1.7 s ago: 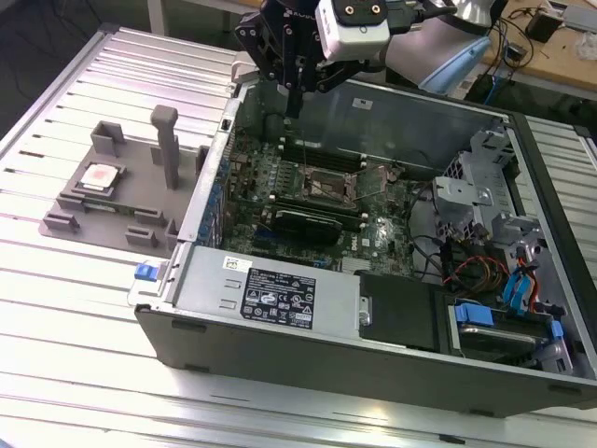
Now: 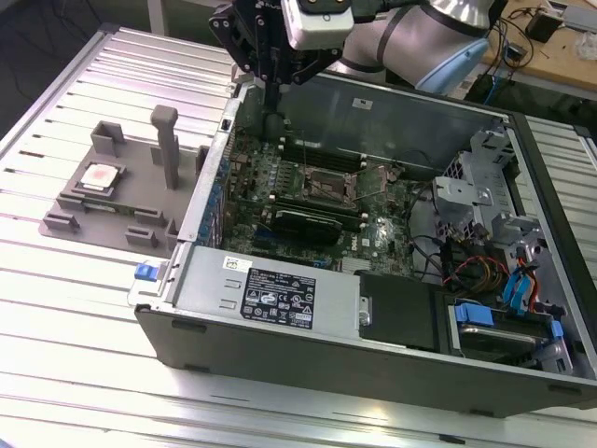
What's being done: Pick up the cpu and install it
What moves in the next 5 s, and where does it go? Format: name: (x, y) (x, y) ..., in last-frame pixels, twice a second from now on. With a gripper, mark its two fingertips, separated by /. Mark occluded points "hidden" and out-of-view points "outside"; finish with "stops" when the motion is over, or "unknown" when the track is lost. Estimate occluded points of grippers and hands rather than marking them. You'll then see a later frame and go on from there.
black robot gripper: (268, 108)/(273, 109) (261, 105)/(266, 106) (253, 103)/(259, 104) (246, 100)/(252, 101) (240, 98)/(245, 99) (233, 96)/(239, 96) (227, 93)/(232, 94) (215, 90)/(221, 91) (204, 87)/(210, 88) (193, 85)/(198, 86) (182, 82)/(188, 83)

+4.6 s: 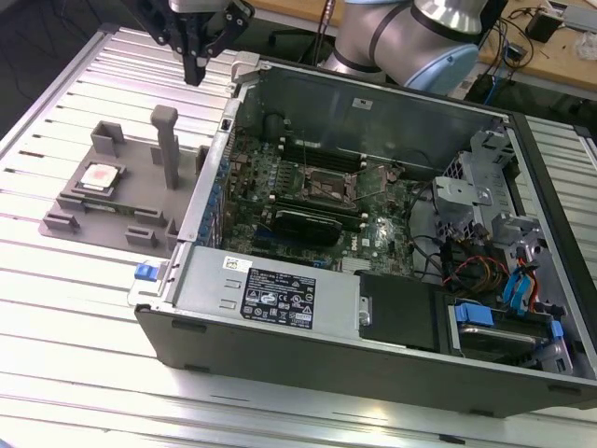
black robot gripper: (190, 84)/(196, 85) (180, 81)/(186, 82) (171, 79)/(176, 80) (162, 77)/(168, 78) (155, 76)/(161, 77) (147, 75)/(153, 76) (139, 74)/(144, 75) (129, 76)/(135, 77) (119, 83)/(124, 84) (108, 89)/(114, 90) (98, 96)/(104, 97)

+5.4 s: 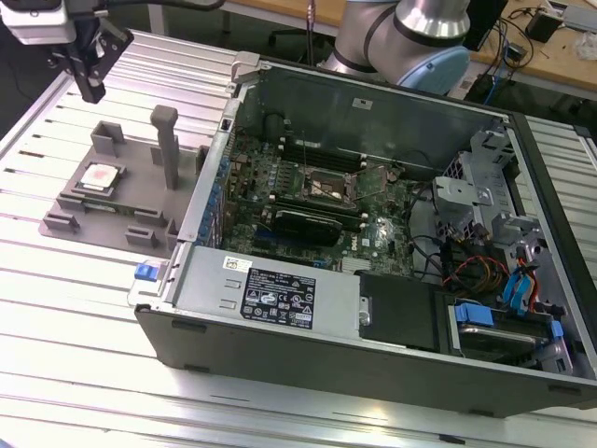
black robot gripper: (90, 101)/(95, 102) (88, 105)/(93, 106) (86, 110)/(92, 111) (84, 114)/(90, 115) (83, 118)/(89, 119) (83, 118)/(89, 119) (83, 121)/(88, 122) (82, 129)/(88, 130) (83, 136)/(89, 137) (85, 143)/(90, 144) (86, 150)/(91, 151)

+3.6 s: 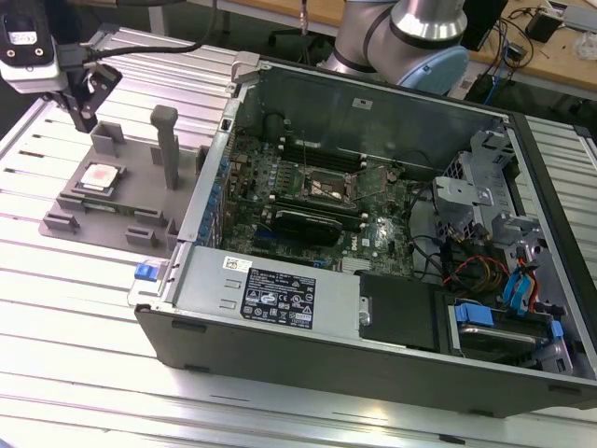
black robot gripper: (82, 131)/(88, 132) (83, 138)/(89, 139) (85, 145)/(90, 146) (86, 152)/(91, 153) (88, 159)/(92, 160) (89, 164)/(94, 165) (90, 169)/(96, 170) (92, 171)/(97, 172) (90, 172)/(100, 174) (83, 170)/(106, 175) (79, 169)/(110, 175)

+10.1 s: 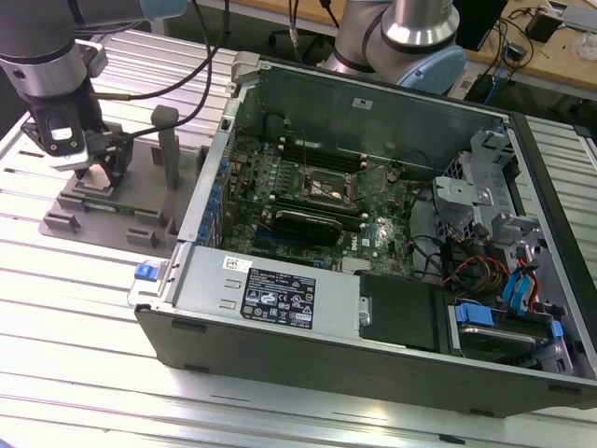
square silver CPU: (99, 176) (99, 176) (99, 176) (99, 176) (99, 176) (99, 176) (99, 176) (99, 176) (97, 173) (95, 167) (92, 160)
black robot gripper: (83, 178)/(114, 185) (83, 178)/(114, 185) (83, 178)/(114, 185) (83, 178)/(114, 185) (83, 177)/(114, 185) (83, 177)/(114, 185) (83, 177)/(113, 184) (84, 177)/(113, 183) (82, 174)/(111, 180) (79, 168)/(109, 175) (75, 161)/(107, 167)

